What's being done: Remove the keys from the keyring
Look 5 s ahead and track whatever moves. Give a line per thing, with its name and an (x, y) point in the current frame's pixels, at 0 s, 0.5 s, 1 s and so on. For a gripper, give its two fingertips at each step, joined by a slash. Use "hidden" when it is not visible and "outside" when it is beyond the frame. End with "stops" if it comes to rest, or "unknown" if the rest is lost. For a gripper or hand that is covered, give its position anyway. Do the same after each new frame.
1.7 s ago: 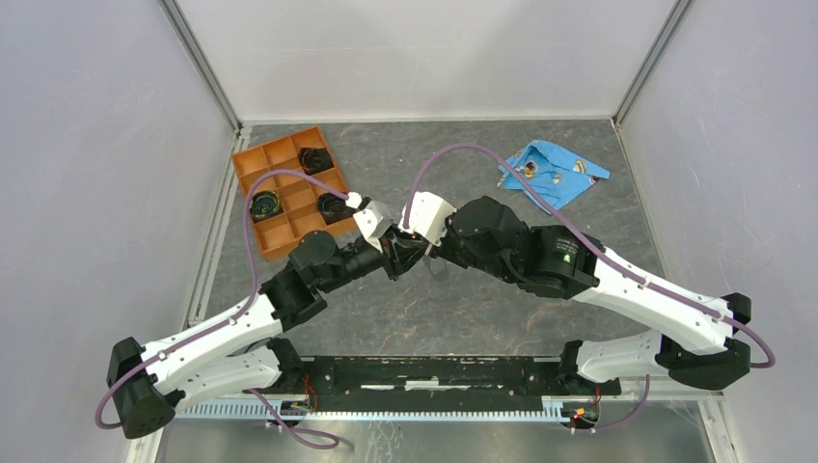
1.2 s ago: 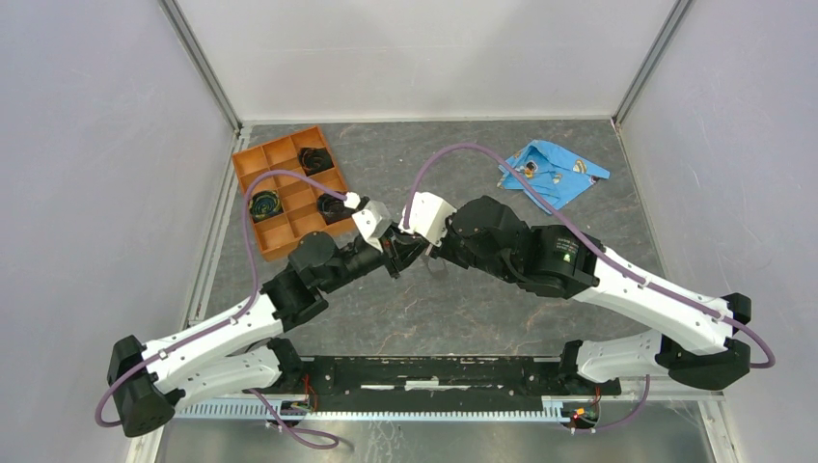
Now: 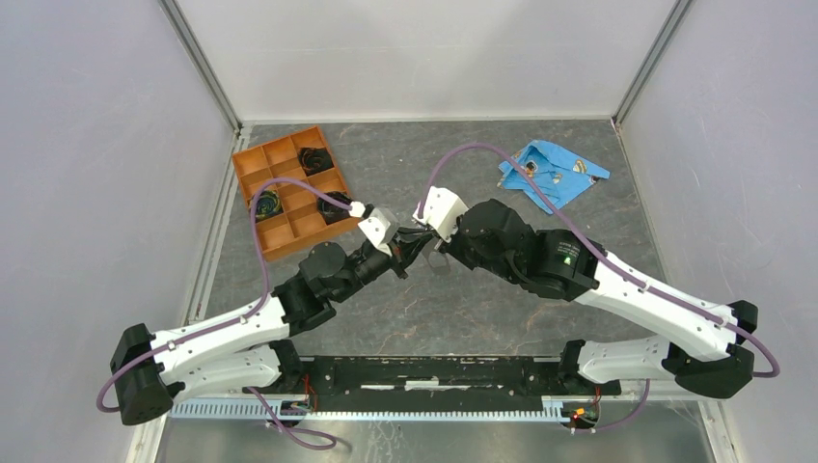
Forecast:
curved metal keyring plate: (438, 256) (440, 254) (442, 252) (443, 252) (444, 251) (442, 250) (446, 248) (450, 248) (452, 246) (454, 245) (459, 262)
robot's left gripper: (434, 230)/(434, 230) (436, 230)/(436, 230) (441, 228)/(441, 228) (439, 227)/(439, 227) (438, 224)/(438, 224) (447, 223)/(447, 223) (451, 230)/(451, 230) (449, 234)/(449, 234) (447, 230)/(447, 230) (456, 225)/(456, 225) (446, 240)/(450, 249)

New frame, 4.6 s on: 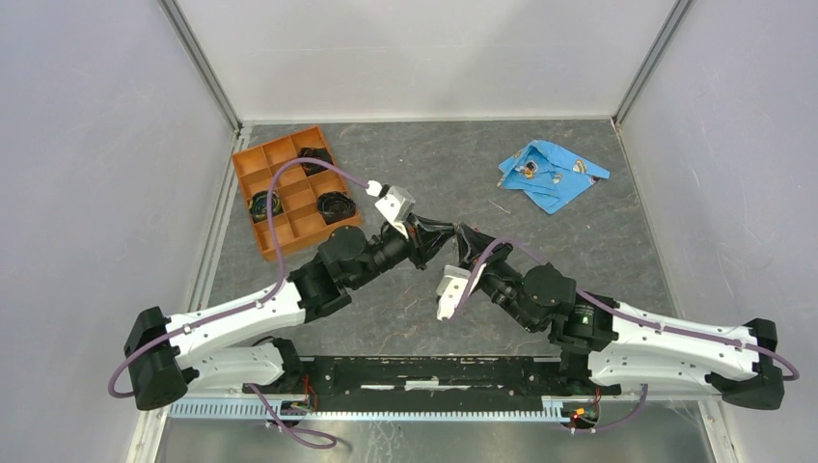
curved metal keyring plate: (454, 246) (460, 266) (448, 304) (449, 301) (450, 297) (449, 302) (452, 310) (444, 305) (434, 298) (438, 299) (455, 304)
key with red head: hidden (478, 239) (474, 258) (471, 263) (468, 267) (470, 264) (474, 260) (474, 260) (473, 261) (473, 263) (473, 269)
robot's left gripper: (455, 225)/(456, 226) (444, 245)/(448, 256) (449, 259)/(451, 272) (449, 269)/(450, 281) (453, 274)/(453, 284) (456, 278)/(456, 278) (457, 267)/(457, 267) (455, 260)/(455, 260) (454, 255)/(454, 255) (450, 248)/(452, 254) (446, 259)/(447, 270)
robot's right gripper: (456, 227)/(456, 226) (461, 240)/(462, 239) (458, 268)/(459, 267) (456, 276)/(456, 275) (452, 278)/(453, 277) (452, 277)/(452, 276) (457, 268)/(458, 268) (461, 266)/(462, 265) (460, 267)/(460, 266) (455, 273)/(455, 273) (457, 279)/(457, 278)

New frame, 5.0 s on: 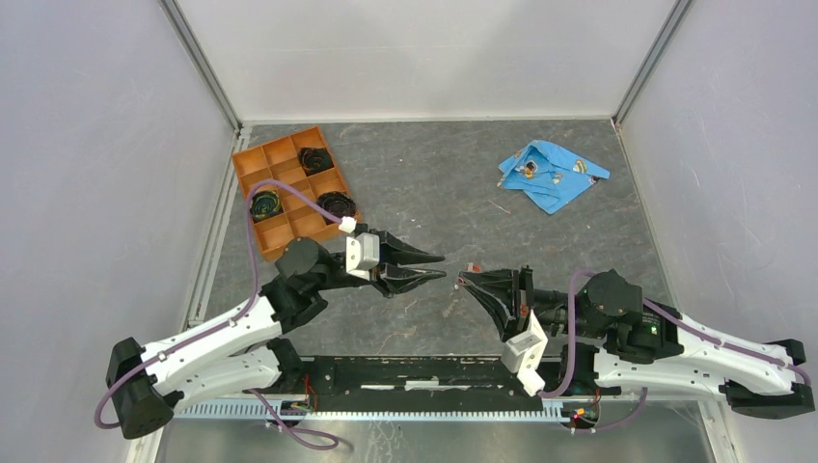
curved metal keyring plate: (454, 301) (449, 307) (454, 307) (449, 317) (447, 311) (441, 303) (443, 298) (442, 284) (424, 249) (405, 247) (403, 252)
robot's left gripper: (446, 260)/(446, 271) (450, 273)/(449, 284) (455, 278)/(453, 289) (455, 283)/(454, 291) (456, 290)/(456, 290) (457, 280)/(457, 280) (453, 273)/(453, 273) (450, 264)/(450, 264) (421, 227)/(421, 227) (396, 226)/(396, 226) (389, 231)/(389, 231)
robot's right gripper: (457, 279)/(457, 279) (456, 283)/(457, 282) (456, 283)/(457, 283) (454, 284)/(454, 283) (454, 284)/(454, 283) (457, 280)/(457, 279) (458, 278)/(458, 278) (458, 277)/(459, 277) (452, 268)/(452, 268) (441, 278)/(441, 278) (469, 264)/(470, 263)

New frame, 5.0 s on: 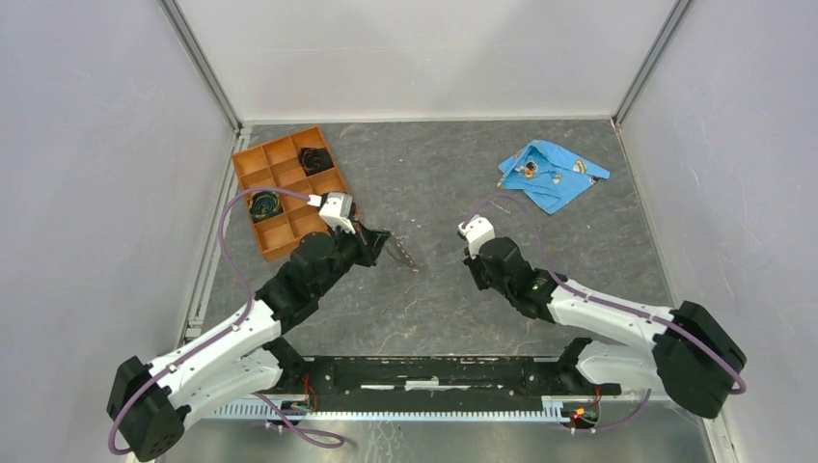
robot's left gripper: (389, 231)/(389, 231) (394, 237)/(394, 237) (395, 240)/(395, 240) (395, 234)/(395, 234) (399, 222)/(399, 222) (396, 231)/(397, 230) (384, 213)/(410, 208) (364, 209)/(397, 211) (354, 212)/(387, 215) stops
robot's right gripper: (472, 264)/(472, 263) (485, 262)/(485, 262) (482, 266)/(495, 261) (477, 256)/(504, 246) (474, 251)/(506, 235) (476, 255)/(507, 238) (485, 243)/(519, 228) (490, 232)/(527, 218) (489, 227)/(525, 214) stops

